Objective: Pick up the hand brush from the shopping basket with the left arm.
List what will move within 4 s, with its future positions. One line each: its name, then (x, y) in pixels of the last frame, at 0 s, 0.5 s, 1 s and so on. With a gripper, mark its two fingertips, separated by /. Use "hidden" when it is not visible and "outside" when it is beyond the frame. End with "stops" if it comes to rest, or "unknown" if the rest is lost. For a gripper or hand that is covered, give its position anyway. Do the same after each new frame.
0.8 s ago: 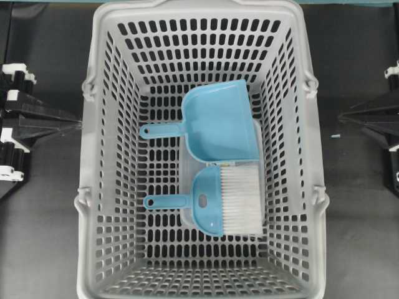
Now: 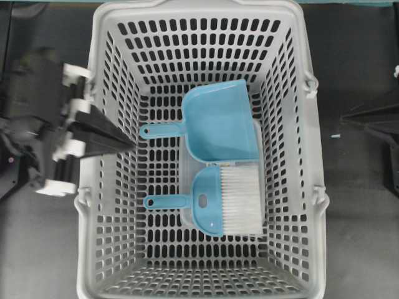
blue hand brush: (215, 201) (215, 201) (215, 201) (215, 201) (215, 201) (214, 201) (215, 200) (220, 189) (220, 165)
robot's left gripper: (138, 147)/(138, 152) (174, 151)/(172, 180) (184, 164)/(182, 212) (175, 178)/(173, 223) (173, 182)/(171, 224) (175, 188)/(173, 220) (173, 197)/(172, 211) (174, 187)/(173, 203) (162, 164)/(161, 183)
robot's right gripper: (355, 125)/(355, 117) (361, 150)/(357, 93) (379, 145)/(375, 86) (377, 148)/(373, 91) (377, 149)/(372, 92) (375, 149)/(370, 94) (374, 150)/(369, 95) (377, 149)/(371, 94) (379, 149)/(373, 94)

